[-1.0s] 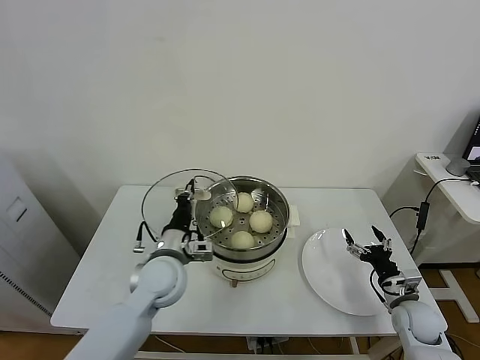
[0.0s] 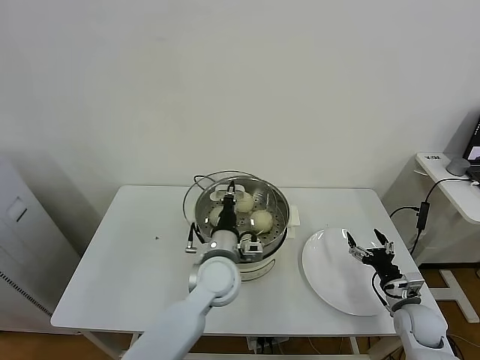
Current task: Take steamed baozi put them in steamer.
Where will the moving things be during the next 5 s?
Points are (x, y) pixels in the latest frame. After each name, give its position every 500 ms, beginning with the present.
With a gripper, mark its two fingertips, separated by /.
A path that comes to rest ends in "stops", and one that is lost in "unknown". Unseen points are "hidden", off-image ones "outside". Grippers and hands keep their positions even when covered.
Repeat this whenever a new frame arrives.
glass lid with white handle: (228, 205) (234, 207) (241, 210) stops
robot's left gripper: (241, 170)/(241, 172) (253, 171)/(253, 173) (254, 175)/(254, 177) (253, 178)/(253, 180) (250, 178)/(254, 191) (219, 162)/(245, 186) (142, 168)/(174, 177) (120, 196)/(149, 197) (124, 213)/(152, 215) (127, 219)/(154, 219) unknown

